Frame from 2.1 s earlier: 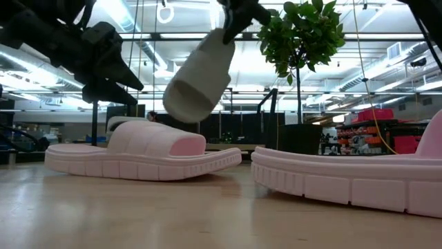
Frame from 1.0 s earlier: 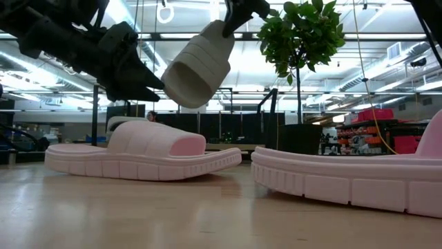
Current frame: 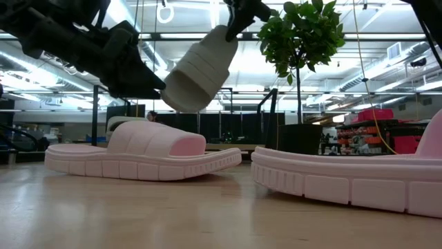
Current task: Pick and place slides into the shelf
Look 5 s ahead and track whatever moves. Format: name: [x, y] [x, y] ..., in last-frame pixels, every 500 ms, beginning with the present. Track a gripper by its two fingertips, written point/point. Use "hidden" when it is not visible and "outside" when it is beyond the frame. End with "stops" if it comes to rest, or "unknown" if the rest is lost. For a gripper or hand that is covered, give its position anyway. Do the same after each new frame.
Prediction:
white slide sandal: [200, 70] [195, 67] [190, 65] [191, 55] [193, 43] [177, 43] [173, 44] [172, 42] [170, 36] [174, 23] [177, 17]
robot's left gripper: [161, 96]/[166, 86] [162, 95]/[169, 84] [163, 92]/[167, 87] [165, 90]/[166, 87] [170, 69]/[171, 65] [156, 64]/[157, 61] [158, 59]/[158, 56] [158, 55]/[158, 52] [157, 51]/[157, 47] [163, 26]/[162, 22] [166, 27]/[166, 21]
robot's right gripper: [226, 39]/[226, 39] [221, 35]/[220, 34] [221, 35]/[220, 34] [226, 35]/[219, 29] [232, 14]/[225, 4] [244, 19]/[234, 12] [215, 59]/[210, 51] [170, 20]/[168, 14] [180, 39]/[175, 25] [177, 39]/[170, 19] [176, 35]/[172, 22]

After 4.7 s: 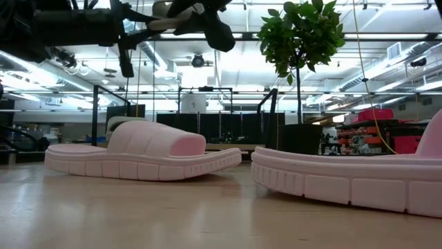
white slide sandal: [177, 17] [178, 17] [179, 20] [181, 32] [182, 50] [185, 84] [192, 107] [189, 112] [185, 114] [181, 117] [177, 119]
robot's left gripper: [166, 26]/[166, 21] [166, 26]/[166, 22] [167, 32]/[165, 11] [168, 32]/[163, 7] [152, 48]/[145, 21] [114, 5]/outside outside outside outside outside outside
robot's right gripper: [175, 33]/[169, 16] [175, 33]/[173, 25] [174, 30]/[174, 27] [179, 43]/[178, 41] [179, 49]/[178, 47] [186, 75]/[185, 73] [197, 109]/[195, 107] [192, 109]/[191, 107] [184, 117]/[183, 115] [183, 122]/[182, 120] [177, 135]/[175, 133]

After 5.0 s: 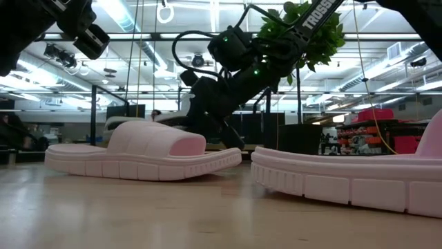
white slide sandal: [177, 119] [156, 118] [161, 120] [165, 121] [165, 122] [164, 122] [162, 122] [163, 124] [164, 130] stops
white slide sandal: [126, 131] [117, 132] stops
robot's left gripper: outside outside outside outside outside outside outside outside outside outside [99, 0]/outside
robot's right gripper: [177, 135]/[175, 133] [160, 115]/[159, 113] [166, 118]/[165, 116] [166, 117]/[165, 115] [169, 118]/[168, 116] [163, 115]/[163, 113] [165, 119]/[163, 115] [166, 122]/[161, 111] [163, 123]/[159, 112] [175, 97]/[171, 90] [217, 112]/[208, 109]

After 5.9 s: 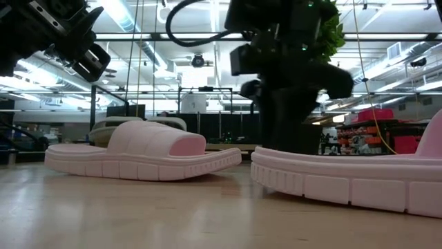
robot's left gripper: [99, 9]/outside [99, 11]/outside [99, 23]/outside [98, 25]/outside [105, 28]/[82, 0] [119, 36]/[101, 10] [124, 39]/[108, 15] [125, 39]/[108, 15] [123, 39]/[106, 14] stops
robot's right gripper: [277, 149]/[265, 145] [305, 151]/[292, 148] [360, 147]/[346, 142] outside outside outside outside outside outside outside outside

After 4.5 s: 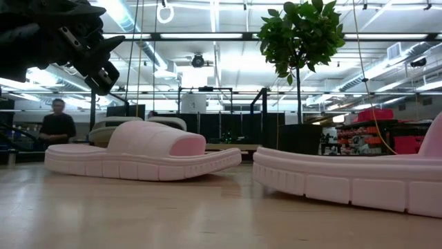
pink slide sandal: [143, 154] [142, 154] [126, 154] [102, 154] [94, 154] stops
pink slide sandal: [388, 172] [380, 171] [363, 159] [339, 154] [339, 125] [307, 51] [275, 3] [257, 8] [251, 13] [247, 21] [245, 21]
robot's left gripper: [122, 38]/[104, 13] [122, 38]/[104, 13] [122, 38]/[105, 13] [122, 38]/[105, 13] [122, 38]/[105, 13] [120, 37]/[103, 12] [124, 15]/outside [164, 24]/outside [188, 41]/[178, 15] [213, 53]/[210, 31] [216, 57]/[214, 37]
robot's right gripper: outside outside [410, 94]/outside [362, 109]/[377, 122] [365, 89]/[365, 89] outside outside outside outside outside outside

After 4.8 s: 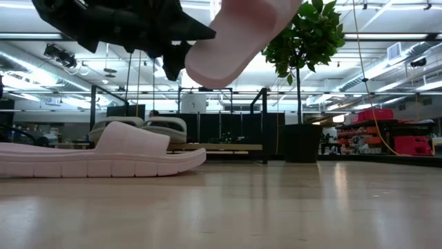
pink slide sandal: [248, 25] [242, 16] [248, 18] [250, 20] [242, 3] [231, 0] [217, 0] [211, 0] [216, 0] stops
robot's left gripper: [216, 56]/[214, 36] [214, 66]/[215, 48] [213, 68]/[216, 53] [211, 70]/[216, 57] [198, 66]/[206, 57] [169, 22]/[169, 7] [179, 12]/outside [182, 19]/[183, 5] [182, 20]/[183, 5] stops

